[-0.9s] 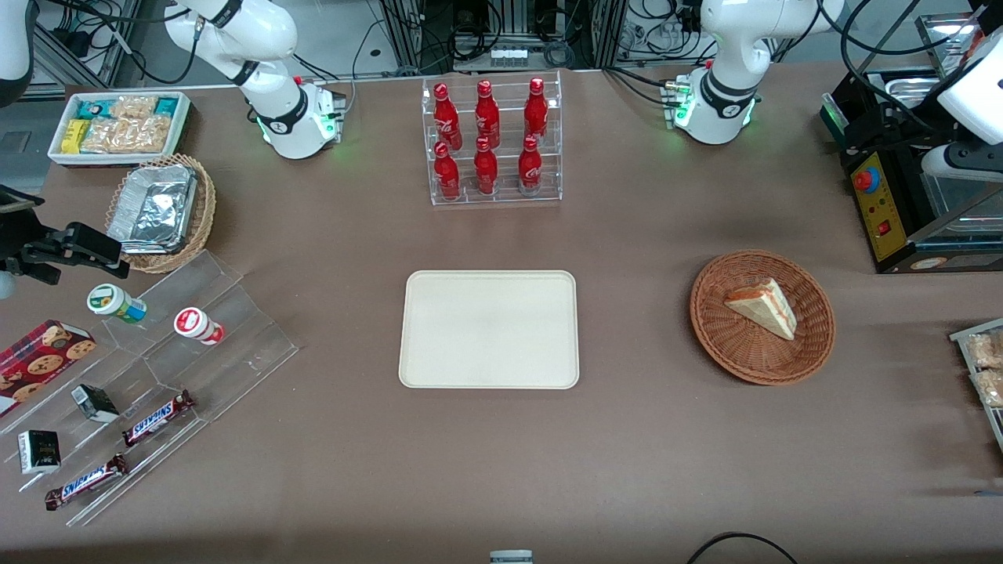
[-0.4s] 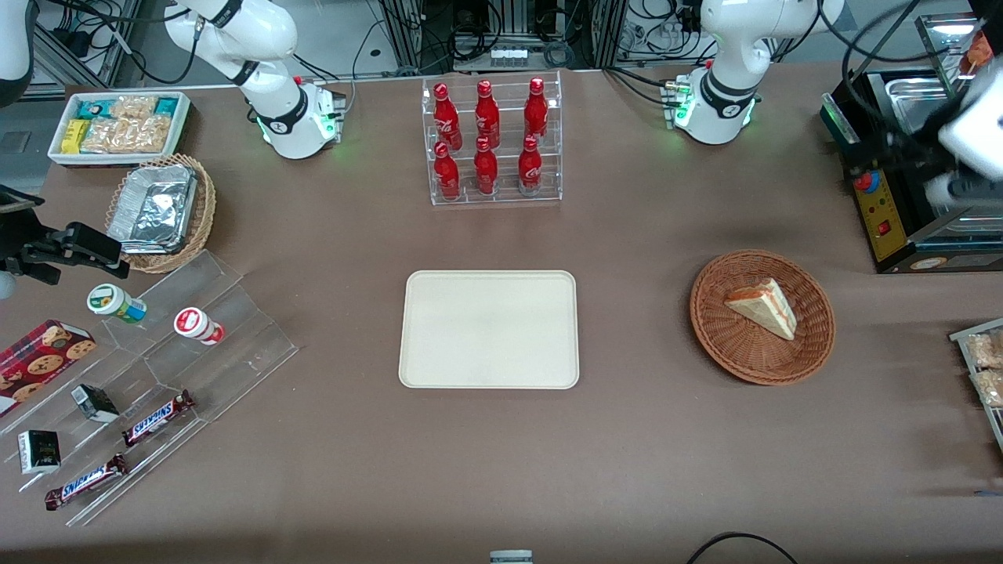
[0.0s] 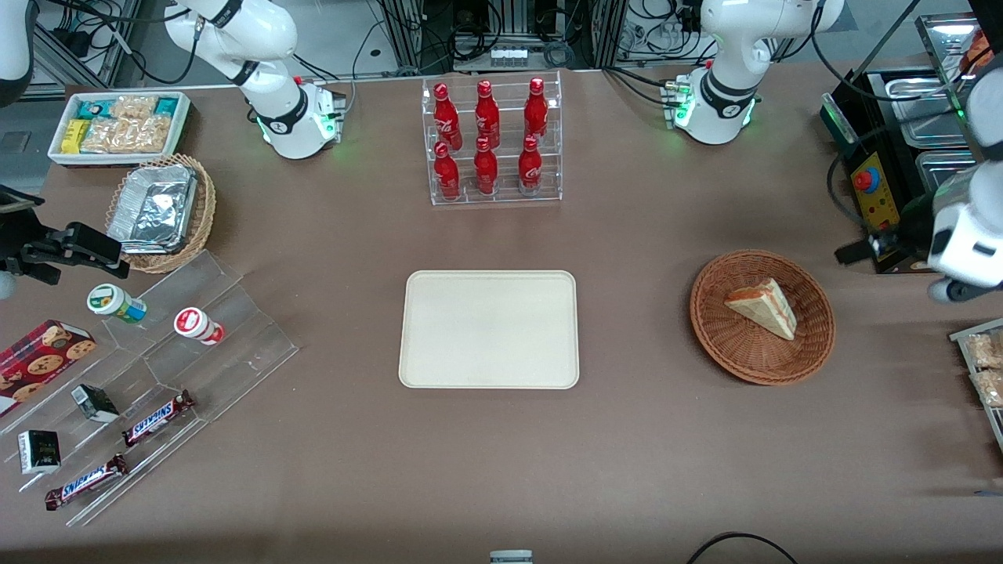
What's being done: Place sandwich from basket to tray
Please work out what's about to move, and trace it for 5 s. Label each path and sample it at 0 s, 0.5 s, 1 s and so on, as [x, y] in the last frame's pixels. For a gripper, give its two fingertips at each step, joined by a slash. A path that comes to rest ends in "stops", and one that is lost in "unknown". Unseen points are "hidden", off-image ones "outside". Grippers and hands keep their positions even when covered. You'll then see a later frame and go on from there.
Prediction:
triangular sandwich: [763, 307] [763, 307] [763, 307] [763, 307] [763, 308] [761, 310] [757, 289] [666, 297] [574, 305] [547, 321] [539, 324]
gripper: [840, 257]/[891, 236] [805, 308]/[833, 273] [770, 322]/[788, 286] [762, 319]/[778, 284] [762, 314]/[772, 290] [765, 304]/[769, 297] [756, 271]/[762, 266] [656, 249]/[663, 247] [569, 276]/[576, 276] [548, 303]/[555, 302] [537, 310]/[544, 310]

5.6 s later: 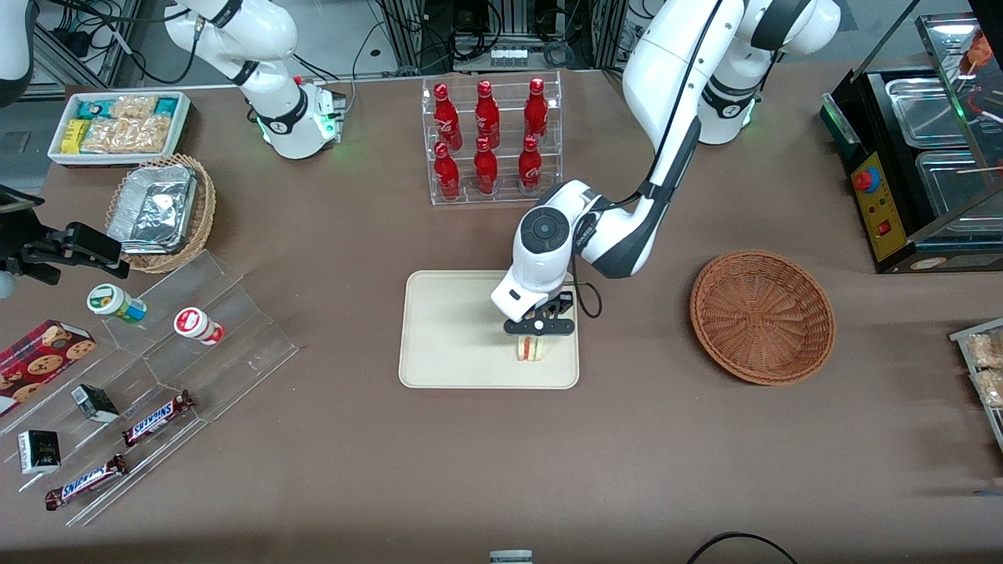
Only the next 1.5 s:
gripper: [521, 317]/[546, 317] [537, 282]/[586, 279] [643, 218]/[704, 217] [771, 178]/[836, 182]

